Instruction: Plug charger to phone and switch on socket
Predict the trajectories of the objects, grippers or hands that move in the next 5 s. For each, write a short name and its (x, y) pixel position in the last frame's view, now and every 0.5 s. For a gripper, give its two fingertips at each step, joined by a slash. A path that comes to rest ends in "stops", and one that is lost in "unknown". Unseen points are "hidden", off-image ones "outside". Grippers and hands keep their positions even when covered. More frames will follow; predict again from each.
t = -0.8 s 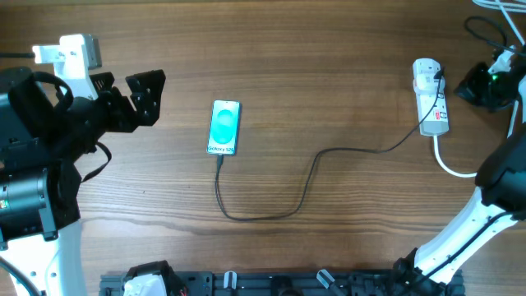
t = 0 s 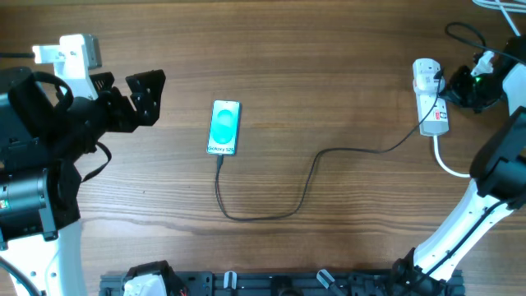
robot's left gripper: (114, 75)/(162, 74) (114, 75)/(162, 74) (114, 75)/(162, 74) (114, 75)/(162, 74) (114, 75)/(161, 74) (114, 75)/(161, 74) (114, 75)/(161, 74) (105, 118)/(161, 120) (144, 147)/(191, 155) (148, 153)/(194, 161) (148, 153)/(194, 161)
robot's right gripper: (441, 94)/(441, 94) (462, 108)/(462, 108) (428, 84)/(469, 81) (411, 141)/(465, 139) (355, 155)/(400, 131) (352, 163)/(395, 146) stops

